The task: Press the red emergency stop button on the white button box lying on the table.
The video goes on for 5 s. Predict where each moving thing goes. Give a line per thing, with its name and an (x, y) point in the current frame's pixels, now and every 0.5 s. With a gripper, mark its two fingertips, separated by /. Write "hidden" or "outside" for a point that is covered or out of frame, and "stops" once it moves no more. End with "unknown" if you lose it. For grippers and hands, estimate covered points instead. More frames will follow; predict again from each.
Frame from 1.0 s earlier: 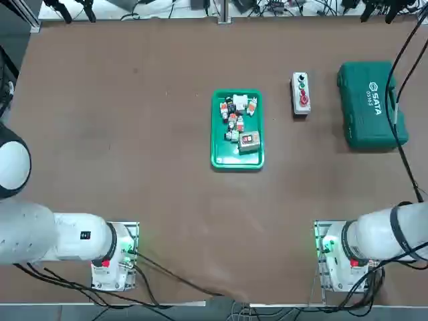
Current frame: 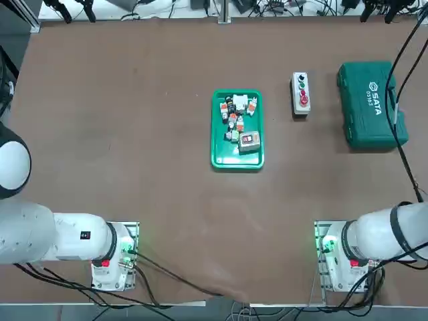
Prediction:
right gripper: (362, 21)/(388, 23) (360, 24)/(385, 25) (359, 32)/(373, 33) (356, 37)/(363, 37) (340, 49)/(345, 49) (320, 64)/(324, 64) (309, 87)/(312, 88) (304, 98)/(308, 98) stops

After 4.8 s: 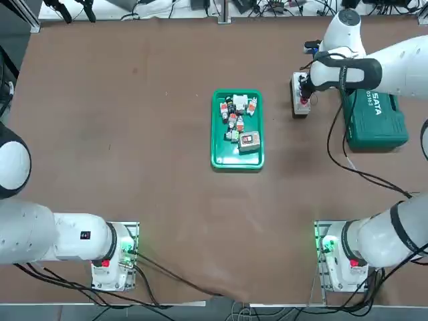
right gripper: (302, 99)/(306, 100) (302, 100)/(306, 100) (302, 100)/(305, 101) (302, 101)/(305, 102) (302, 101)/(305, 102) (308, 87)/(316, 87) (314, 73)/(327, 73) (324, 57)/(341, 57) (344, 34)/(366, 35) (361, 19)/(387, 20) (369, 25)/(395, 24)

